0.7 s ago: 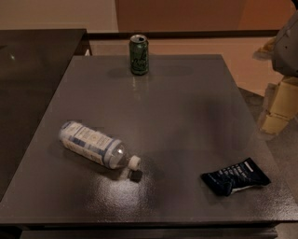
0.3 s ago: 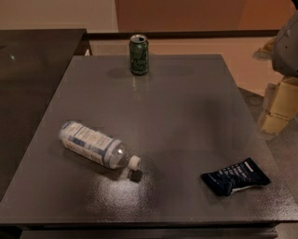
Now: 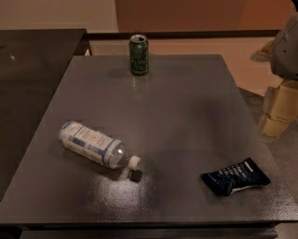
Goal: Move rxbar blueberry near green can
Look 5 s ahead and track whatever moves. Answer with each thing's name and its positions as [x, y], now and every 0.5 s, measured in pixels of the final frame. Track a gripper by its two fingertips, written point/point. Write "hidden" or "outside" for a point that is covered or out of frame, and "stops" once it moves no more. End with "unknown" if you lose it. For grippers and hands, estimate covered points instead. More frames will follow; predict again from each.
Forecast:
dark blue rxbar blueberry bar: [236, 177] [236, 177] [236, 177] [236, 177] [236, 177] [236, 177] [236, 177] [236, 177] [238, 176] [241, 168] [241, 152]
robot gripper with tan fingers: [252, 57]/[265, 139] [246, 74]/[275, 159] [241, 96]/[287, 185] [236, 117]/[287, 206] [232, 131]/[285, 219] [229, 140]/[278, 224] [225, 149]/[264, 219] [226, 159]/[251, 206] [231, 161]/[247, 192] [235, 155]/[246, 180] [235, 139]/[243, 163]

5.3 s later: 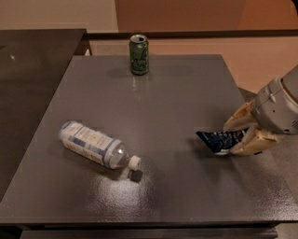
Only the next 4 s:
dark blue rxbar blueberry bar: [229, 142] [208, 127] [192, 112] [177, 97] [166, 86] [162, 79] [162, 74] [162, 73] [162, 77]
robot gripper with tan fingers: [224, 129]/[231, 151] [205, 116]/[210, 135] [191, 102]/[194, 120] [177, 89]/[179, 105] [166, 79]/[167, 93] [163, 74]/[163, 86] [162, 69]/[162, 81] [162, 67]/[161, 79] [162, 68]/[161, 82]

